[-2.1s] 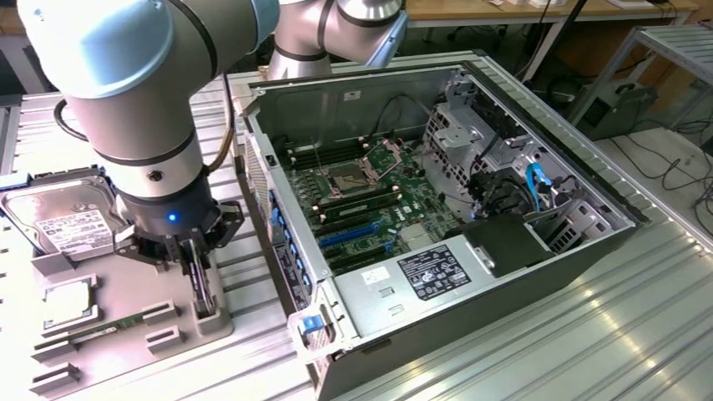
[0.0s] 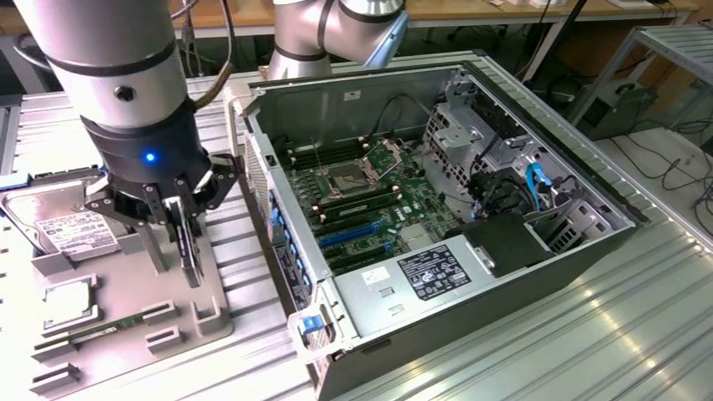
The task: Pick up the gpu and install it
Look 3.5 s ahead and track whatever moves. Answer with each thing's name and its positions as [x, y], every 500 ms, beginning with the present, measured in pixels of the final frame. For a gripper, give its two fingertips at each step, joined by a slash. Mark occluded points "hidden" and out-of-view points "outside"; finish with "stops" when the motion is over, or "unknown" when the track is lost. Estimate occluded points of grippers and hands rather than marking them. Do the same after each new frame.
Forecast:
graphics card: [186, 239] [183, 230] [180, 220] [176, 210] [173, 199] [168, 186] [164, 173] [159, 160]
gripper: [195, 233]/[179, 237] [192, 224]/[175, 228] [189, 212]/[171, 216] [185, 201]/[167, 205] [182, 190]/[163, 194] [178, 178]/[158, 182] [174, 164]/[153, 168] [170, 152]/[148, 156]

